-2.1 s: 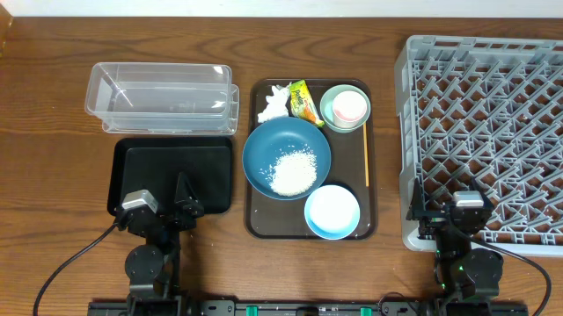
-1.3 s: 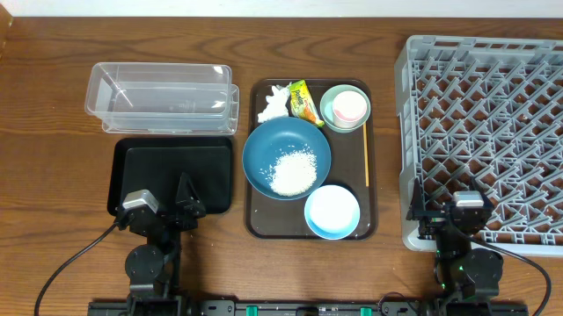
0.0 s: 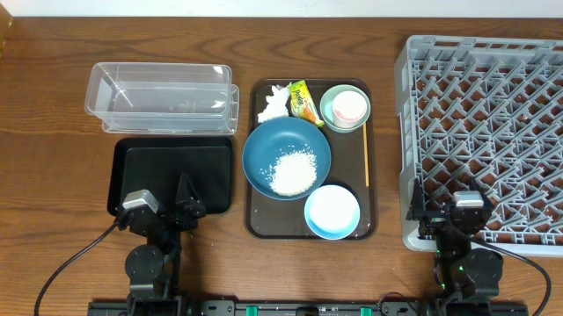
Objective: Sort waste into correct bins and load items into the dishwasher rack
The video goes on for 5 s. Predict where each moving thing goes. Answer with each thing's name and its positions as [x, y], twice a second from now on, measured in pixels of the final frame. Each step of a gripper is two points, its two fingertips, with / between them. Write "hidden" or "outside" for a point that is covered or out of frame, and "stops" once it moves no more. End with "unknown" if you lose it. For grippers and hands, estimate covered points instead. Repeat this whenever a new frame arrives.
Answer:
left gripper: [129, 182]/[184, 172] [129, 182]/[185, 172] [160, 185]/[206, 177] [184, 191]/[218, 182] [197, 170]/[222, 174] [285, 143]/[288, 175] [330, 149]/[343, 170] [327, 151]/[340, 165] [325, 152]/[338, 161] [324, 153]/[335, 157] [323, 153]/[331, 156]

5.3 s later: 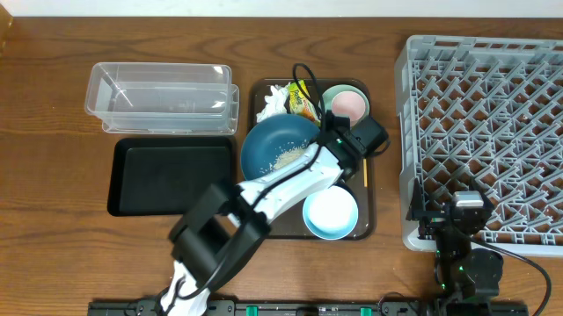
dark blue plate: [284, 155] [267, 148] [238, 141] [219, 140] [213, 139] [200, 142] [181, 146] [168, 149] [169, 152] [170, 156] [165, 152]
white rice: [290, 169] [270, 164] [239, 161] [212, 164] [203, 162] [189, 172] [183, 179] stops
left gripper: [323, 153]/[329, 155] [305, 140]/[311, 143] [275, 127]/[281, 129] [242, 116]/[247, 117] [229, 114]/[234, 115] [205, 112]/[209, 115] [174, 114]/[178, 118] [152, 119]/[156, 122] [153, 122]/[157, 126] [154, 126]/[158, 129] [156, 127]/[160, 131]

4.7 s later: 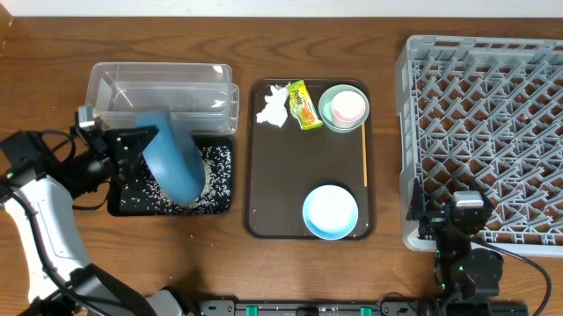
dark blue plate: [171, 157] [161, 148] [222, 150] [273, 134] [282, 149] [286, 150] [290, 151] stops
left gripper: [155, 127]/[158, 131] [157, 127]/[161, 131] [222, 133]/[227, 136] [303, 139]/[309, 141] [317, 156]/[323, 159] [254, 157]/[271, 168] [192, 158]/[219, 176] [150, 156]/[181, 178] [121, 152]/[152, 175] [99, 149]/[128, 173] [99, 149]/[128, 173]
right gripper: [417, 179]/[474, 178] [417, 179]/[474, 178] [417, 179]/[474, 178] [417, 179]/[474, 178] [417, 179]/[474, 178] [417, 179]/[474, 178] [417, 179]/[474, 178] [405, 185]/[453, 179] [386, 194]/[419, 180] [365, 204]/[386, 183] [336, 215]/[357, 196]

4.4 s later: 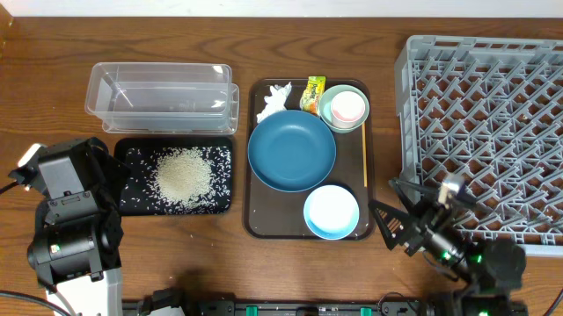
light blue bowl: [332, 212] [332, 212] [332, 212] [332, 212] [332, 212] [331, 207] [365, 145] [408, 112] [448, 95] [482, 83] [492, 96]
right gripper: [370, 202]/[391, 181] [342, 213]/[363, 193] [314, 224]/[334, 206] [303, 227]/[321, 212] [304, 225]/[314, 218] [304, 219]/[310, 215] [337, 152]/[342, 148] [388, 114]/[393, 110] [438, 94]/[441, 90] [479, 80]/[482, 77] [496, 90]/[497, 84]

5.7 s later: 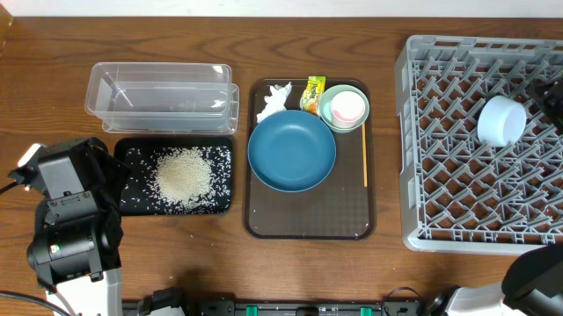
dark blue plate: [292, 151] [292, 151] [292, 151] [292, 151] [292, 151] [292, 151] [293, 151] [294, 151] [357, 96] [470, 68] [550, 82]
light blue bowl: [501, 121] [497, 120] [492, 119] stops
right gripper: [531, 98]/[526, 86] [523, 106]/[519, 94] [501, 106]/[499, 96] [474, 91]/[471, 79] [408, 81]/[403, 64] [281, 142]/[289, 124] [248, 180]/[264, 165] [254, 173]/[260, 168] [315, 106]/[319, 101] [435, 59]/[439, 54] outside

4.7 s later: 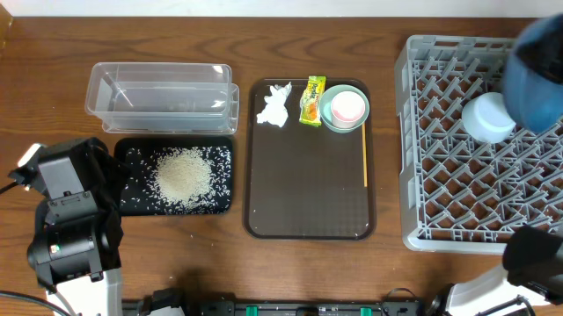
dark blue plate: [542, 74] [556, 88] [551, 104] [557, 110] [561, 109] [559, 102] [555, 97] [561, 105] [561, 118] [561, 120] [561, 141]

